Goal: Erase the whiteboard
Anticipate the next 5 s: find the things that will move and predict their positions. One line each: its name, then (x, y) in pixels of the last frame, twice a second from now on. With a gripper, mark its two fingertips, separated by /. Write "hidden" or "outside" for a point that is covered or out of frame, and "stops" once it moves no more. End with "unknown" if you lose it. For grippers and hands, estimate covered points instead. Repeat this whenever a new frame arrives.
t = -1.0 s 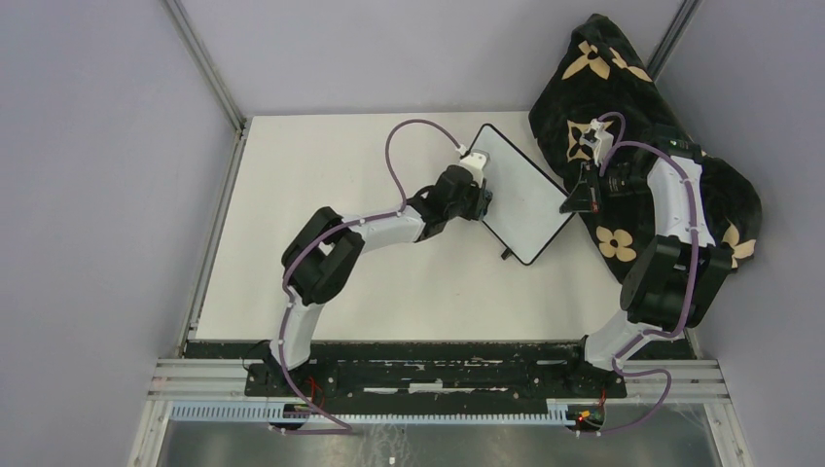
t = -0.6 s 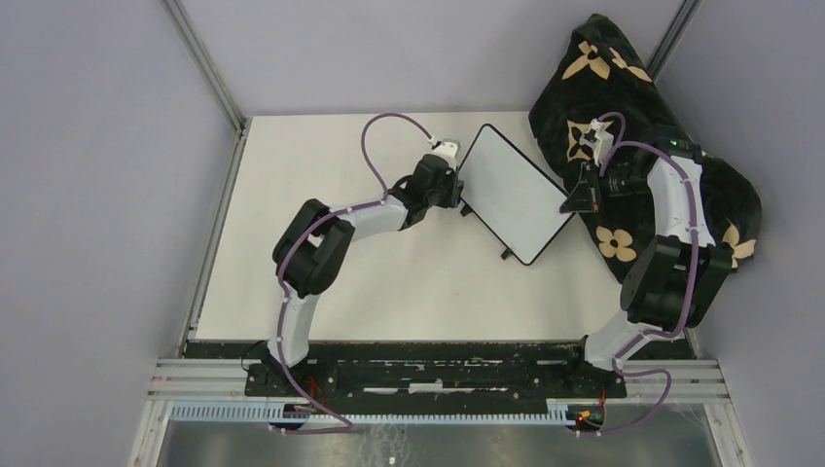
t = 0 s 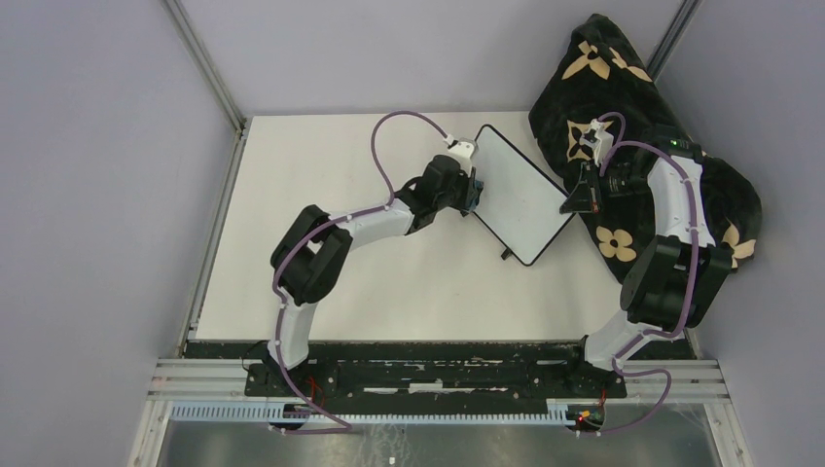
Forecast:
small black and blue eraser: (474, 192) (479, 190) (483, 193) (490, 204) (489, 211) (463, 180) (427, 202) (401, 213) (387, 225) (412, 281) (412, 281)
robot's left gripper: (470, 190)/(476, 192) (474, 190)/(480, 192) (481, 194)/(487, 196) (487, 204)/(493, 206) (485, 209)/(491, 211) (458, 175)/(465, 177) (420, 200)/(427, 202) (394, 209)/(402, 210) (375, 220)/(387, 222) (373, 246)/(409, 252) (337, 232)/(375, 230)
robot's right gripper: (561, 208)/(561, 208) (561, 208)/(561, 208) (562, 210)/(562, 210) (564, 211)/(564, 211) (562, 211)/(562, 211) (561, 211)/(561, 211) (556, 215)/(562, 214) (561, 212)/(572, 209) (587, 194)/(612, 190) (581, 210)/(607, 206) (584, 226)/(613, 223)

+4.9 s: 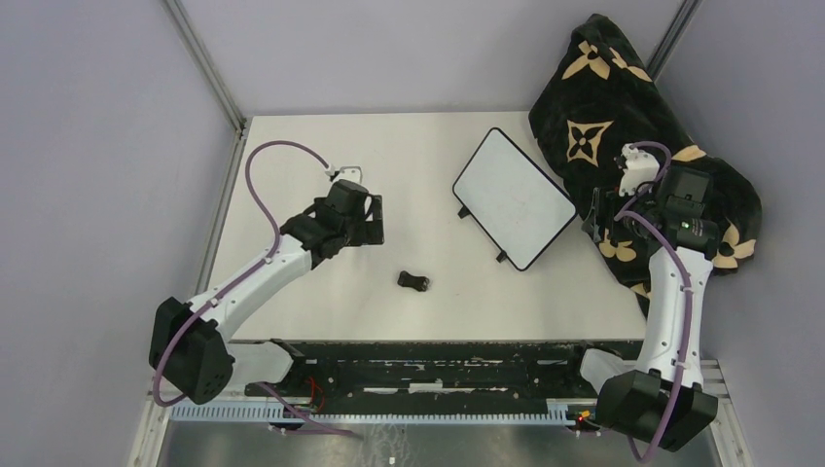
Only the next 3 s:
robot's left gripper: (340, 232)/(378, 230) (310, 221)/(347, 216) (288, 221)/(323, 216) stops

